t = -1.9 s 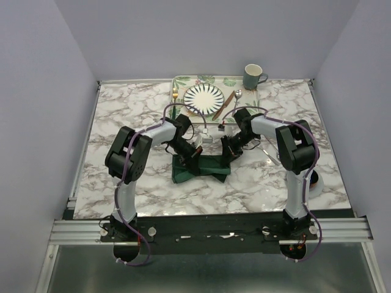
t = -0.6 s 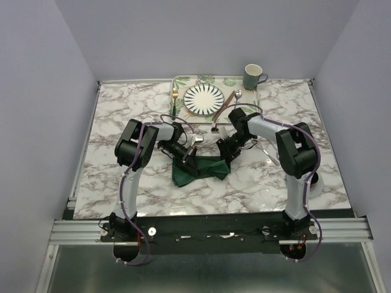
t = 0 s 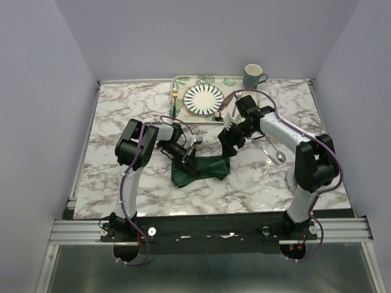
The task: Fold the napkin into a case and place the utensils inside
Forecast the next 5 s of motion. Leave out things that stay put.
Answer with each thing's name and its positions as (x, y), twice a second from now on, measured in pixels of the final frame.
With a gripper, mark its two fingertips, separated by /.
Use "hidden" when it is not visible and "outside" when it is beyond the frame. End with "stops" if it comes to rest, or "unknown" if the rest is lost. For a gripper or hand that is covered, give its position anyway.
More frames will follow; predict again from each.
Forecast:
robot's left gripper: (198, 177)/(198, 177) (198, 176)/(198, 176) (198, 176)/(198, 176) (198, 176)/(198, 176) (198, 176)/(198, 176) (198, 176)/(198, 176) (198, 176)/(198, 176) (198, 176)/(198, 176) (198, 176)/(198, 176) (193, 174)/(194, 173) (183, 160)/(184, 160)
robot's right gripper: (223, 157)/(228, 147) (213, 164)/(214, 148) (207, 174)/(204, 156) (208, 170)/(206, 159) (206, 177)/(201, 160) (206, 170)/(205, 165) (207, 171)/(205, 161) (206, 171)/(204, 158) (206, 170)/(204, 161) (206, 166)/(206, 166) (207, 163)/(207, 163)

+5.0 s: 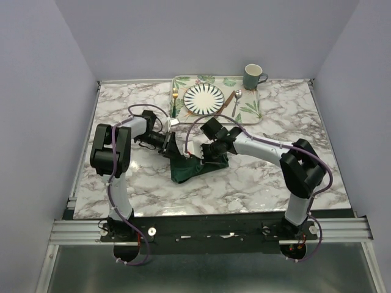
robot's left gripper: (183, 160)/(184, 160) (180, 163)/(180, 163) (179, 162)/(180, 162) (166, 152)/(168, 151) (174, 161)/(177, 171) (188, 169)/(189, 179) (191, 171)/(192, 176) (192, 173)/(192, 173) stops
robot's right gripper: (207, 163)/(207, 163) (206, 159)/(206, 159) (206, 158)/(206, 158) (205, 164)/(205, 164) (204, 168)/(204, 168) (203, 171)/(203, 171) (202, 171)/(202, 171) (200, 162)/(201, 161) (201, 157)/(202, 155) (199, 162)/(200, 161) (197, 164)/(197, 164)

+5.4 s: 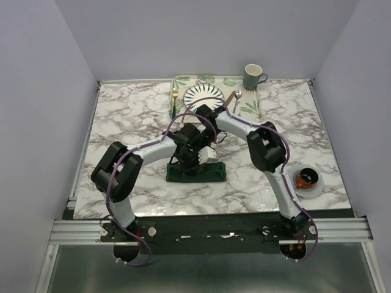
robot's left gripper: (195, 176)/(195, 176) (196, 176)/(196, 176) (196, 176)/(196, 176) (196, 176)/(196, 176) (195, 175)/(195, 175) (194, 174)/(194, 174) (191, 161)/(194, 168) (206, 167)/(207, 173) (208, 168)/(210, 174) (209, 173)/(209, 173) (208, 170)/(208, 170)
robot's right gripper: (196, 165)/(197, 165) (209, 148)/(213, 146) (222, 155)/(230, 155) (221, 165)/(226, 166) (219, 169)/(223, 169) (219, 169)/(219, 169) stops

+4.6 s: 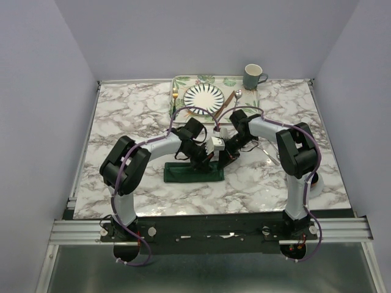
robot's left gripper: (209, 173)/(209, 173) (207, 169)/(207, 169) (206, 167)/(206, 167) (204, 162)/(207, 166) (207, 157)/(211, 165) (212, 157)/(214, 164) (215, 162)/(216, 167) (214, 167)/(215, 169) (213, 170)/(213, 170) (213, 171)/(213, 171) (214, 174)/(214, 174)
robot's right gripper: (218, 169)/(219, 169) (217, 169)/(219, 169) (217, 168)/(218, 168) (218, 168)/(218, 168) (218, 168)/(218, 168) (218, 168)/(218, 168) (218, 167)/(218, 167) (217, 167)/(217, 167) (219, 164)/(220, 164) (220, 161)/(220, 161) (218, 164)/(219, 164)

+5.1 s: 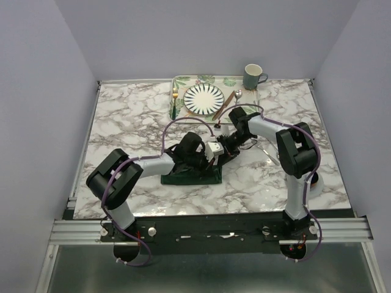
dark green napkin: (191, 175) (191, 178) (191, 178) (191, 179) (190, 179) (189, 179) (188, 178) (185, 175) (182, 173) (181, 170) (181, 166)
robot's left gripper: (214, 175)/(214, 175) (214, 180)/(214, 182) (212, 183)/(212, 183) (212, 181)/(212, 181) (212, 181)/(212, 181) (210, 180)/(210, 180) (209, 178)/(209, 178) (207, 175)/(207, 175) (203, 169)/(203, 169) (197, 175)/(197, 175) (200, 168)/(200, 168)
robot's right gripper: (218, 166)/(219, 166) (218, 170)/(219, 169) (218, 169)/(219, 169) (217, 166)/(218, 165) (216, 163)/(217, 163) (218, 166)/(219, 166) (215, 163)/(216, 161) (210, 163)/(211, 160) (205, 160)/(206, 154) (203, 157)/(204, 152) (202, 161)/(203, 156)

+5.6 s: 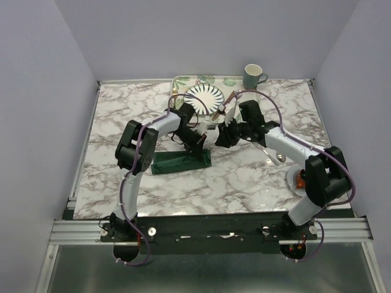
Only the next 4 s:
robot's left gripper: (202, 160)/(202, 160) (200, 161)/(200, 161) (200, 162)/(200, 162) (199, 167)/(199, 167) stops
robot's right gripper: (215, 144)/(218, 141) (209, 151)/(211, 151) (208, 151)/(210, 151) (203, 150)/(204, 150) (204, 156)/(205, 155) (214, 148)/(215, 147) (204, 158)/(205, 157) (201, 163)/(205, 161) (200, 162)/(204, 161)

